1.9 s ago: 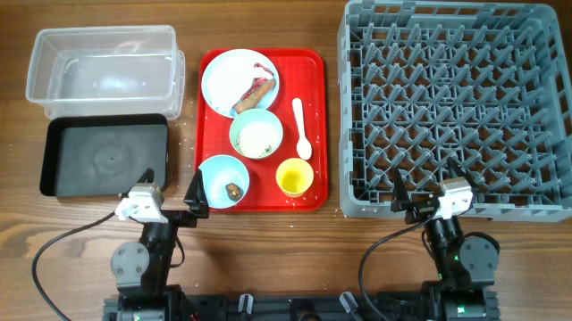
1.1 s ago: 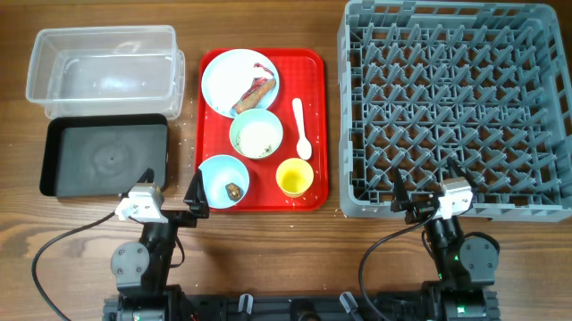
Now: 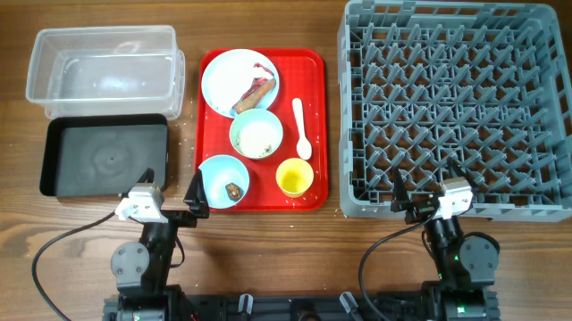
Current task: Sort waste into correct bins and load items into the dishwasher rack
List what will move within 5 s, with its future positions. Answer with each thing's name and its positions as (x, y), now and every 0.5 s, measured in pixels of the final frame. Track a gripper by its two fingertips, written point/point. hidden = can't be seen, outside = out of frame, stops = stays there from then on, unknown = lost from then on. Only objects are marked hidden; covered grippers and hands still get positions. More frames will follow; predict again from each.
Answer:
crumpled white napkin: (231, 83) (231, 83) (231, 83) (231, 83) (231, 83) (231, 83) (230, 88) (204, 58) (135, 60) (141, 85) (141, 85)
red wrapper: (256, 82) (256, 82) (256, 82) (256, 82) (256, 82) (256, 82) (252, 77) (223, 31) (140, 25) (152, 69) (152, 69)
robot's left gripper: (152, 169)/(197, 170) (152, 169)/(197, 170) (152, 169)/(197, 170) (148, 159)/(196, 163) (154, 47)/(201, 45) (226, 51)/(260, 63) (231, 76)/(248, 81) (236, 66)/(236, 66) (124, 56)/(134, 53) (160, 27)/(202, 34) (241, 73)/(269, 90)
robot's right gripper: (397, 168)/(446, 159) (397, 168)/(446, 159) (398, 167)/(448, 157) (402, 159)/(456, 146) (402, 87)/(455, 72) (381, 91)/(423, 89) stops

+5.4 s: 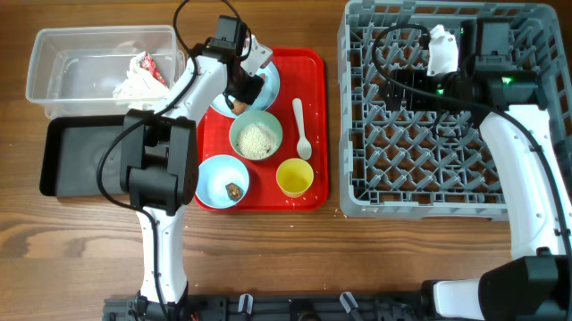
carrot: (248, 95) (167, 109) (126, 152) (128, 177) stops
light blue bowl: (222, 182) (222, 182) (222, 182) (222, 182) (222, 182) (198, 172) (157, 155) (142, 147) (176, 160) (211, 174) (231, 182)
brown food scrap: (233, 191) (233, 191) (233, 191) (233, 191) (233, 191) (204, 180) (156, 162) (127, 153) (130, 157) (133, 162) (135, 165)
robot's left gripper: (252, 91)/(254, 92) (158, 84)/(161, 83) (124, 167)/(127, 157) (132, 121)/(157, 99) (236, 159)/(261, 159) (250, 184)/(251, 184) (209, 140)/(209, 140) (130, 120)/(130, 120) (112, 105)/(112, 105) (247, 170)/(247, 170) (231, 156)/(262, 156)

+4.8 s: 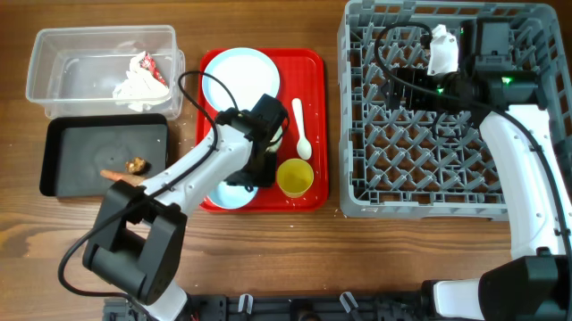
pale green bowl: (256, 136) (256, 136) (256, 136) (249, 125) (161, 126) (119, 133) (105, 124) (136, 115) (129, 106) (234, 126) (252, 135)
white rice: (256, 141) (256, 141) (256, 141) (248, 133) (158, 129) (111, 156) (106, 156) stops
robot's left gripper: (244, 181)/(264, 183) (256, 103)/(283, 108) (273, 138)/(284, 140) (274, 126)/(274, 126) (180, 108)/(180, 108) (112, 119)/(112, 119) (86, 110)/(86, 110) (124, 101)/(124, 101) (113, 92)/(113, 92) (253, 116)/(253, 116) (251, 127)/(282, 128)
robot's right gripper: (380, 89)/(421, 91) (380, 89)/(421, 92) (380, 89)/(421, 91) (380, 88)/(421, 90) (380, 89)/(421, 91) (380, 90)/(421, 92) (380, 90)/(421, 93) (380, 90)/(421, 93) (380, 90)/(421, 93) (376, 90)/(417, 92) (365, 91)/(406, 91)

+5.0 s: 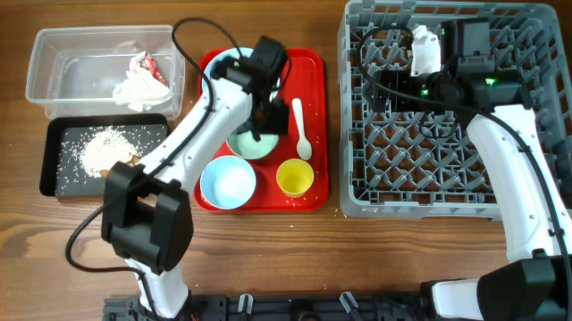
pale green bowl: (252, 135) hidden (252, 135) (252, 135) (252, 135) (252, 135) (252, 135) (252, 135) (252, 135) (290, 101) (353, 45)
yellow cup: (294, 177) (294, 177) (299, 119) (297, 101) (303, 93) (341, 112) (379, 131) (394, 147) (377, 160) stops
robot's left gripper: (251, 127)/(282, 128) (277, 173)/(293, 175) (287, 130)/(287, 130) (283, 95)/(283, 95) (290, 99)/(290, 99) (290, 99)/(290, 99) (289, 102)/(290, 98) (229, 122)/(236, 120) (216, 123)/(235, 119) (146, 98)/(169, 84) (138, 103)/(175, 80)
robot's right gripper: (365, 91)/(406, 91) (365, 92)/(406, 91) (338, 93)/(366, 83) (307, 97)/(306, 73) (287, 97)/(289, 81) (290, 96)/(293, 82) (351, 80)/(367, 82) (378, 142)/(409, 146) (354, 117)/(398, 121) (265, 127)/(285, 126) (328, 78)/(328, 78)

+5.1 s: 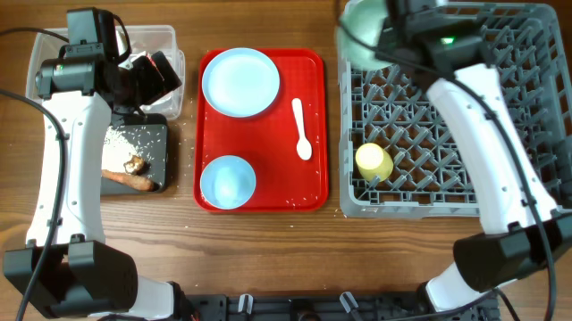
light blue bowl: (229, 182) (229, 182) (229, 182) (229, 182) (230, 180) (275, 144) (472, 12) (437, 54) (419, 72) (412, 74) (410, 75)
pale green bowl: (366, 34) (389, 28) (391, 41) (390, 50) hidden (365, 79) stops
light blue plate: (240, 82) (240, 82) (240, 82) (240, 82) (240, 82) (240, 82) (240, 82) (240, 82) (240, 82) (240, 82) (255, 95)
robot's right gripper: (399, 42)/(400, 43) (423, 14)/(424, 13) (412, 31)/(413, 31) (352, 78)/(383, 51) (244, 151)/(271, 142) (273, 155)/(273, 155) (492, 12)/(492, 12) (432, 44)/(441, 35) (343, 35)/(384, 5) (264, 85)/(287, 88) (259, 104)/(277, 106)

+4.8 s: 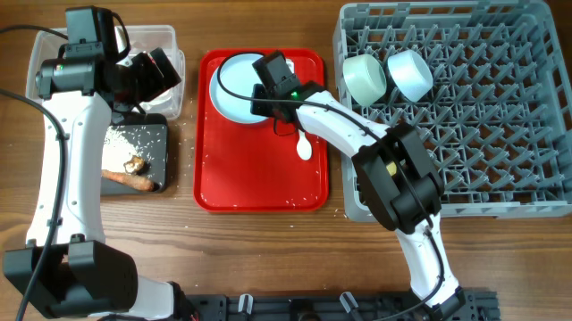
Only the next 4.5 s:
light blue plate: (248, 88) (259, 99) (302, 88) (409, 62) (485, 55) (472, 64) stops
white plastic spoon: (301, 129) (303, 129) (303, 129) (303, 129) (303, 129) (303, 129) (303, 129) (303, 129) (309, 128) (429, 122)
robot's right gripper: (255, 100)/(270, 102) (273, 102)/(293, 105) (280, 125)/(280, 125) outside (539, 16)/(539, 15) (472, 41)/(524, 22) (284, 101)/(300, 96) (297, 136)/(311, 134) (308, 126)/(309, 126) (429, 118)/(430, 118)

